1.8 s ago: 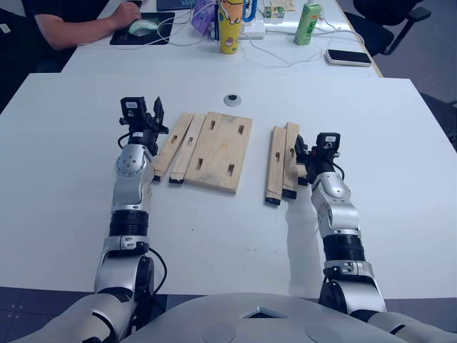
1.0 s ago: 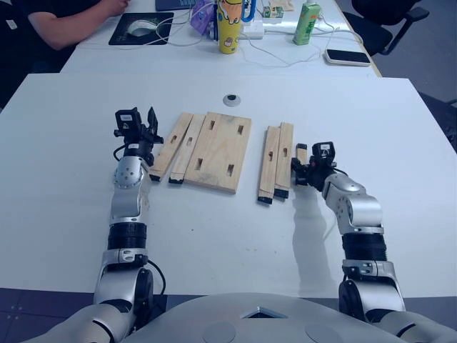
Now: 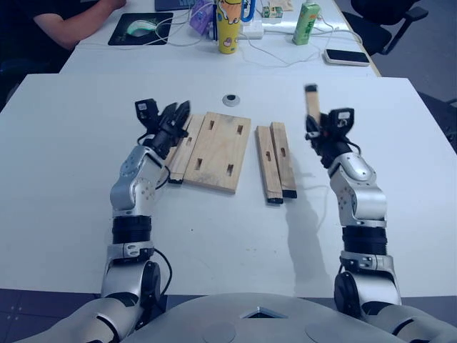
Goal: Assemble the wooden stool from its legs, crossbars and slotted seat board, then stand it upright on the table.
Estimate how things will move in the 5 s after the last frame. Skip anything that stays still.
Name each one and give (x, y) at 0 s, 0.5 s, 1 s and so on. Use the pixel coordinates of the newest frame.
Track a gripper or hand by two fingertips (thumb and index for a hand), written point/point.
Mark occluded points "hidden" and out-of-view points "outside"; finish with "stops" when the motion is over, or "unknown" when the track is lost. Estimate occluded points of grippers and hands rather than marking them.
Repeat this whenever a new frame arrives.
short wooden crossbar with black ends: (313, 112) (252, 120) (247, 122) (243, 125) (220, 113) (186, 117) (175, 123) (177, 124) (180, 124) (183, 124) (179, 124)
left gripper: (176, 102)/(189, 101) (229, 95)/(236, 96) (229, 97)/(235, 99) (229, 99)/(233, 102) (203, 84)/(207, 89) (168, 92)/(174, 97) (159, 99)/(164, 103) (162, 108)/(169, 112) (167, 119)/(177, 121) (173, 129)/(184, 131) (147, 63)/(163, 65)
right gripper: (308, 116)/(322, 114) (247, 129)/(259, 122) (242, 131)/(254, 123) (238, 133)/(250, 125) (238, 139)/(250, 129) (248, 141)/(260, 132) (249, 141)/(261, 133) (246, 143)/(258, 134) (243, 145)/(254, 135) (239, 147)/(251, 136) (237, 148)/(249, 138)

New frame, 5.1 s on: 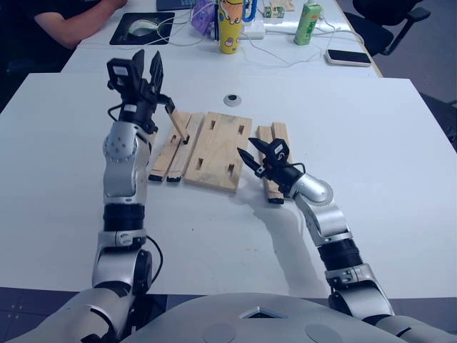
left gripper: (142, 49)/(158, 51) (166, 50)/(171, 49) (169, 33)/(174, 32) (174, 36)/(180, 35) (181, 53)/(187, 53) (188, 70)/(193, 70) (176, 38)/(182, 37) (167, 17)/(174, 16) (172, 37)/(178, 36) (168, 53)/(181, 54) (178, 100)/(197, 100)
right gripper: (237, 148)/(248, 138) (235, 147)/(246, 137) (232, 149)/(243, 139) (230, 150)/(241, 140) (228, 150)/(239, 140) (227, 151)/(238, 141) (225, 151)/(236, 141) (224, 152)/(235, 142) (225, 157)/(236, 147) stops

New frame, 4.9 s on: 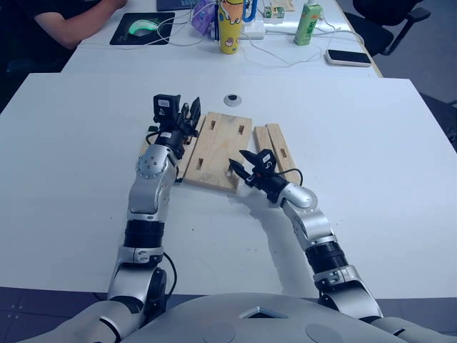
short wooden crossbar with black ends: (186, 124) (186, 124) (194, 105) (201, 85) (209, 76) (216, 83) (223, 90) (228, 95) (237, 98) (241, 104) (236, 111)
long slotted wooden leg: (187, 148) (187, 148) (204, 132) (221, 117) (235, 110) (242, 116) (250, 123) (256, 127) (270, 126) (276, 126) (271, 126)
left gripper: (177, 99)/(199, 97) (184, 106)/(191, 109) (183, 78)/(192, 84) (182, 50)/(193, 58) (184, 36)/(196, 45) (192, 42)/(204, 52) (199, 48)/(211, 58) (202, 58)/(213, 63) (210, 117)/(219, 127) (215, 155)/(224, 171) (215, 159)/(224, 175)
right gripper: (228, 159)/(239, 150) (228, 152)/(239, 143) (246, 133)/(255, 124) (263, 114)/(271, 105) (273, 102)/(280, 93) (271, 100)/(279, 92) (269, 98)/(278, 91) (270, 99)/(279, 93) (282, 99)/(291, 96) (285, 101)/(292, 97) (276, 106)/(282, 99)

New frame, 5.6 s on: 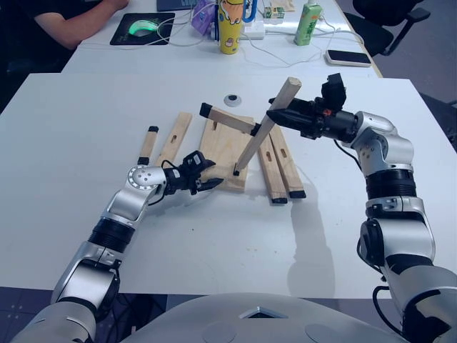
short wooden crossbar with black ends: (230, 119) (219, 137) (216, 140) (219, 137) (216, 131) stops
long slotted wooden leg: (266, 127) (256, 139) (251, 141) (254, 138) (253, 130) (251, 129) stops
slotted wooden seat board: (224, 152) (224, 153) (222, 152) (225, 148) (222, 142) (219, 141) stops
left gripper: (216, 164)/(224, 180) (217, 168)/(227, 184) (217, 171)/(226, 186) (219, 167)/(229, 181) (218, 161)/(229, 174) (217, 161)/(228, 173) (217, 160)/(228, 173) (220, 170)/(231, 182) (223, 182)/(234, 194) stops
right gripper: (266, 113)/(270, 100) (250, 134)/(254, 117) (245, 140)/(249, 122) (250, 152)/(257, 134) (292, 33)/(300, 27) (233, 56)/(237, 52) (285, 37)/(288, 33) (286, 93)/(296, 89) (266, 174)/(284, 169) (264, 181)/(283, 177) (267, 179)/(282, 176)

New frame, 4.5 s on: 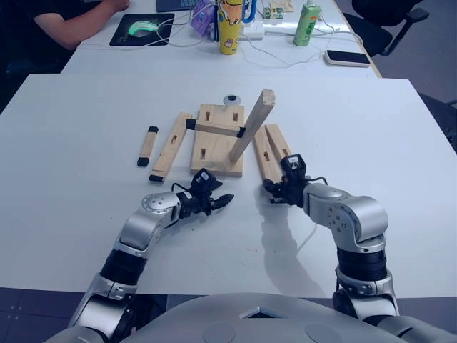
long slotted wooden leg: (268, 164) (269, 161) (278, 141) (267, 147) (257, 155) (256, 153) (255, 120) (254, 80) (228, 146) (224, 160) (223, 164)
slotted wooden seat board: (218, 140) (218, 140) (218, 140) (214, 141) (211, 142) stops
left gripper: (223, 184)/(234, 195) (223, 184)/(234, 195) (219, 178)/(230, 190) (217, 176)/(228, 189) (218, 177)/(228, 190) (219, 178)/(230, 191) (220, 173)/(230, 186) (221, 165)/(231, 180) (193, 123)/(199, 128) (202, 133)/(209, 136) (205, 137)/(213, 140)
right gripper: (264, 181)/(283, 177) (267, 179)/(282, 176) (273, 151)/(287, 151) (263, 159)/(278, 156) (254, 170)/(270, 165) (252, 165)/(268, 162) (254, 141)/(270, 137) (257, 112)/(275, 107) (250, 180)/(258, 165) (246, 191)/(253, 175) (245, 194)/(251, 178)

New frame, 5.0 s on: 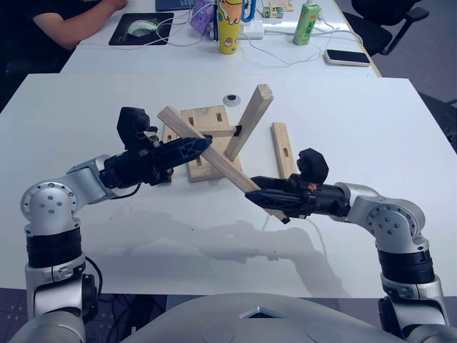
short wooden crossbar with black ends: (211, 131) (211, 131) (211, 131) (211, 131) (213, 134) (236, 140) (243, 141) stops
long slotted wooden leg: (248, 123) (248, 123) (248, 123) (248, 123) (251, 125) (273, 129) (280, 128) stops
long slotted wooden leg: (223, 164) (191, 161) (160, 138) (129, 109) (122, 106) (121, 107) (145, 113) (178, 135) (191, 144) (203, 145) (210, 147)
slotted wooden seat board: (209, 143) (209, 143) (209, 143) (209, 143) (211, 144) (226, 149) (230, 149) stops
left gripper: (205, 137)/(213, 140) (175, 139)/(182, 142) (144, 118)/(152, 122) (113, 91)/(122, 95) (104, 89)/(115, 94) (104, 91)/(116, 95) (132, 96)/(144, 103) (173, 118)/(183, 130) (188, 126)/(196, 142) (203, 128)/(212, 146) (211, 131)/(221, 148)
right gripper: (245, 194)/(251, 178) (254, 188)/(258, 173) (232, 182)/(238, 164) (201, 174)/(212, 154) (199, 183)/(208, 164) (218, 189)/(228, 171) (227, 171)/(238, 159) (233, 171)/(239, 166) (236, 169)/(240, 166) (233, 170)/(238, 167) (229, 176)/(234, 172)
human hand: (121, 0)/(128, 1) (121, 0)/(127, 1) (122, 0)/(128, 1) (122, 0)/(128, 1) (123, 0)/(129, 1) (128, 0)/(134, 2) (124, 0)/(131, 1) (123, 0)/(129, 1) (123, 0)/(130, 1) (124, 0)/(130, 2) (131, 1)/(139, 2)

